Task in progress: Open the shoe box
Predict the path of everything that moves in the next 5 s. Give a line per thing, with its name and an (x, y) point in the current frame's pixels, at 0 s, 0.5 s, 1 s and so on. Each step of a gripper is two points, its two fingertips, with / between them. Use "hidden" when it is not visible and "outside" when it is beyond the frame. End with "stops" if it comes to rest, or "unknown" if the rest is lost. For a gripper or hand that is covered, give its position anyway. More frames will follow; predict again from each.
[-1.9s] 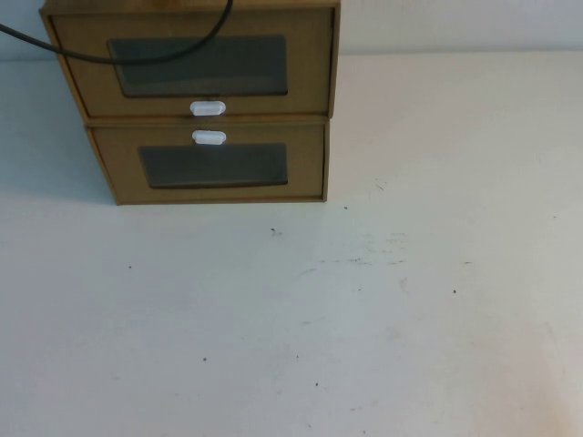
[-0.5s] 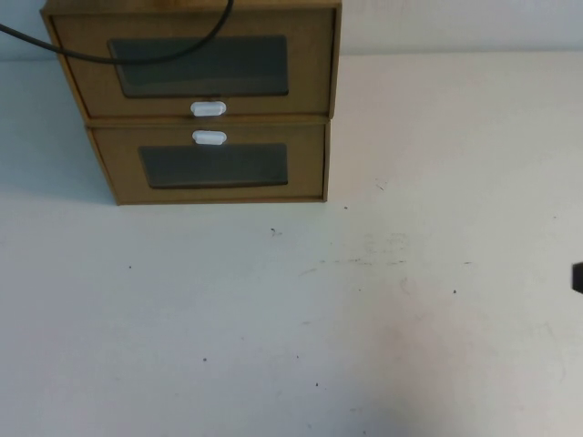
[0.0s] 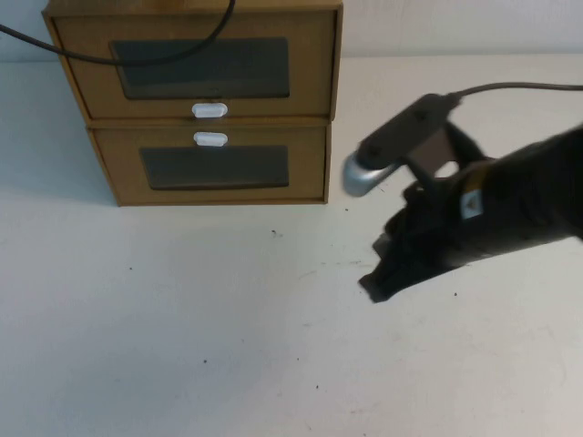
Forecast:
brown cardboard shoe box with window: (214, 164) (215, 164) (215, 166) (215, 169) (216, 172) stops
right gripper: (377, 248)/(386, 233) (279, 208)/(284, 193) (221, 176)/(225, 152) (205, 157)/(210, 124) (204, 150)/(208, 118) (204, 146)/(207, 117) (208, 139)/(211, 112) (211, 134)/(214, 108) (210, 130)/(212, 110) (209, 127)/(211, 112) (212, 130)/(214, 116)

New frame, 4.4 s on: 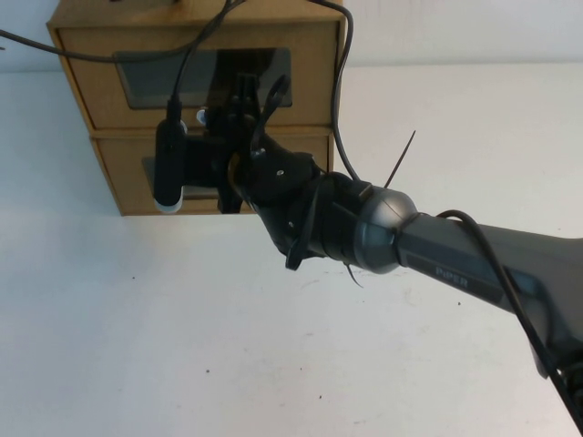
brown cardboard shoe box with window: (201, 66) (206, 68) (210, 69) (215, 70) (227, 78) (243, 99) (251, 120) (255, 136) (254, 143) stops
brown cardboard shoe box with window: (216, 173) (219, 174) (223, 176) (226, 178) (235, 180) (244, 184) hidden hidden hidden hidden hidden
left gripper: (116, 1)/(177, 1) (118, 1)/(181, 2) (121, 2)/(185, 3) (124, 2)/(189, 4) (128, 1)/(193, 2) outside outside outside outside outside outside
right gripper: (209, 127)/(210, 112) (212, 130)/(213, 116) (215, 133)/(217, 120) (219, 136)/(220, 124) (237, 155)/(239, 143) (261, 195)/(263, 183) (270, 234)/(273, 222) (278, 264)/(281, 251) (292, 282)/(296, 269) (373, 262)/(379, 246) outside

